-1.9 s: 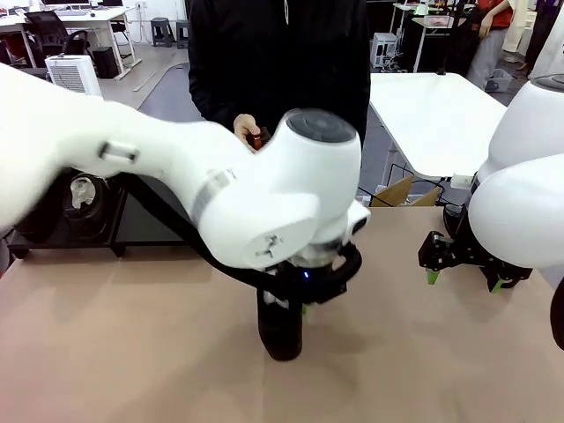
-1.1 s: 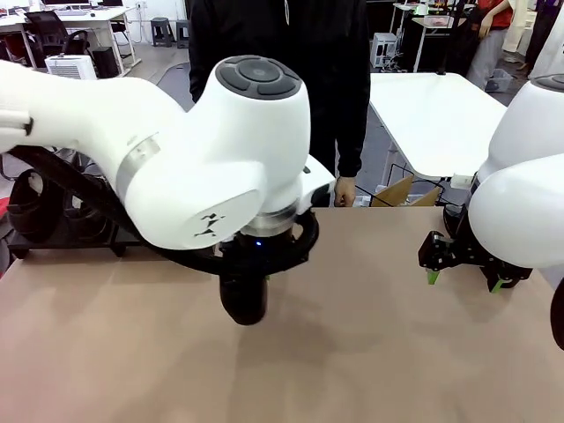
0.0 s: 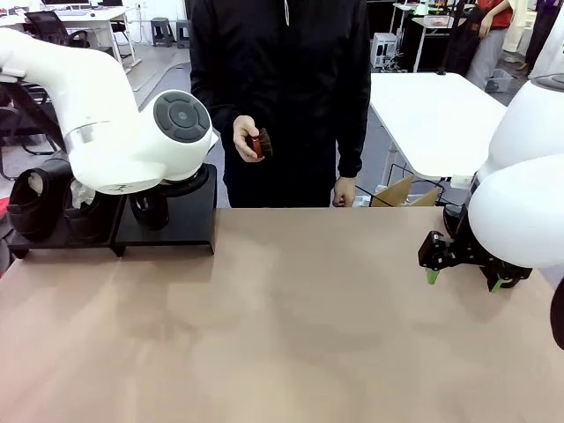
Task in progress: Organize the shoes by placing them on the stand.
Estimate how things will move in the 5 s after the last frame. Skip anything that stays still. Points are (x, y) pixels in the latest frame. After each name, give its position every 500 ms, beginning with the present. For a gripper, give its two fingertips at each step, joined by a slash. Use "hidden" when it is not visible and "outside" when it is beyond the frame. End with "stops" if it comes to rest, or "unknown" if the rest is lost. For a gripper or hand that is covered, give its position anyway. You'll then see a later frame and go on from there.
black leather shoe: (158, 184) (155, 180) (148, 189) (143, 190) (145, 193) stops
robot's left gripper: (165, 191)/(163, 191) (165, 188)/(163, 188) (157, 197)/(155, 197) (150, 199)/(149, 199) (154, 204)/(152, 204) (156, 206)/(151, 205) (159, 197)/(134, 193) (157, 173)/(128, 170) (158, 180)/(129, 177) (166, 174)/(136, 172) (188, 218)/(152, 221)

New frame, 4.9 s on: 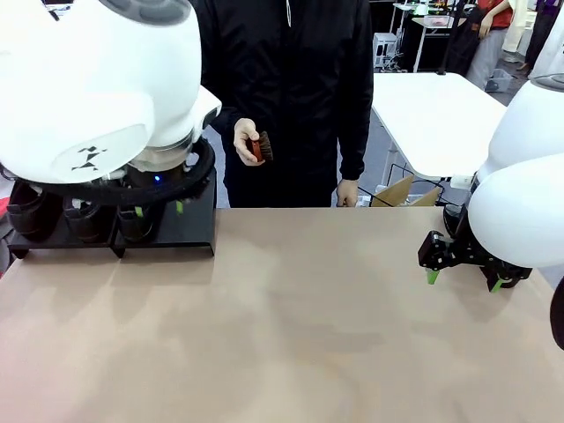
black leather shoe: (488, 245) (488, 245) (488, 245) (488, 245) (488, 245) (488, 245) (488, 245) (487, 245) (487, 245) (477, 249) (431, 268)
robot's left gripper: (179, 207)/(143, 208) (199, 230)/(164, 233) (195, 225)/(160, 228) stops
robot's right gripper: (488, 288)/(432, 279) (488, 289)/(432, 279) (494, 262)/(447, 252) (494, 262)/(447, 253) (507, 232)/(463, 231) (499, 233)/(461, 236) (498, 246)/(462, 249) (493, 253)/(459, 254) (484, 252)/(469, 253) (481, 251)/(479, 251) (462, 239)/(460, 239)

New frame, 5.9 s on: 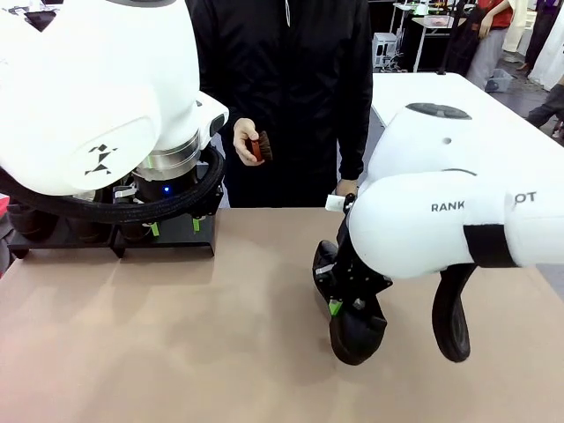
black leather shoe: (348, 302) (344, 314) (341, 326) stops
robot's left gripper: (195, 225)/(160, 228) (195, 225)/(160, 228) (195, 225)/(159, 228) (195, 225)/(159, 228) (195, 225)/(159, 228) (238, 256)/(202, 259) (324, 324)/(289, 333) (356, 332)/(322, 338) (349, 346)/(315, 348) (341, 344)/(309, 346) (341, 350)/(320, 351)
robot's right gripper: (336, 309)/(334, 309) (348, 311)/(327, 308) (377, 286)/(334, 274) (381, 290)/(333, 278) (380, 290)/(332, 278) (455, 287)/(403, 279) (526, 283)/(469, 270) (514, 284)/(458, 274) stops

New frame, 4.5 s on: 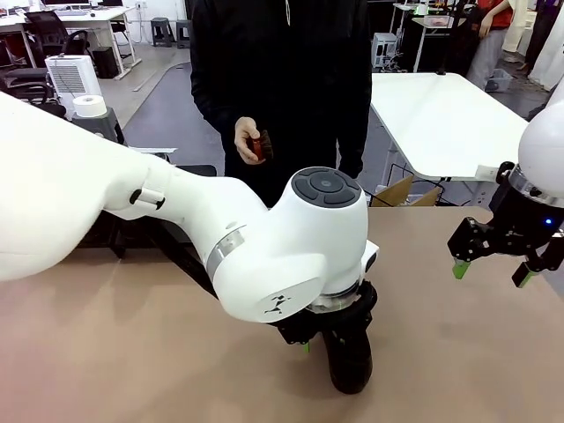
black leather shoe: (340, 328) (341, 328) (340, 328) (326, 308) (291, 267) (251, 224) (228, 210) (206, 197) (185, 183) (189, 189) (189, 192)
robot's left gripper: (341, 344)/(309, 346) (341, 350)/(320, 351) (329, 351)/(327, 352) (319, 342)/(317, 341) (209, 222)/(206, 222) (219, 236)/(216, 235) (184, 214)/(182, 214) (170, 212)/(168, 212) (165, 204)/(163, 204) (174, 210)/(172, 210) (174, 212)/(172, 212)

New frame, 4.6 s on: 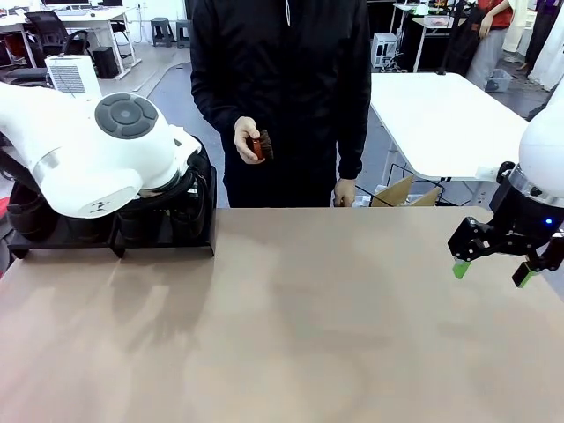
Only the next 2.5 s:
robot's left gripper: (174, 210)/(172, 210) (174, 211)/(172, 212) (182, 208)/(164, 209) (190, 198)/(154, 198) stops

